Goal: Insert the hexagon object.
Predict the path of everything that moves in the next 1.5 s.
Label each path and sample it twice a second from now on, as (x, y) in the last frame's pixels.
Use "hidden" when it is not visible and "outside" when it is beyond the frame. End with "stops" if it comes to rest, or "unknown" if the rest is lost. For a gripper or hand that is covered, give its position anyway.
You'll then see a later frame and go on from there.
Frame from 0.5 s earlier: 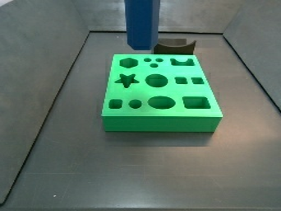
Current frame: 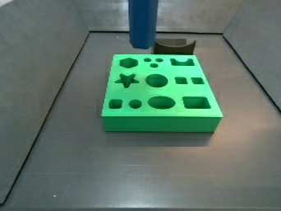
blue hexagonal peg: (143, 16) (136, 19) (133, 25) (130, 29)

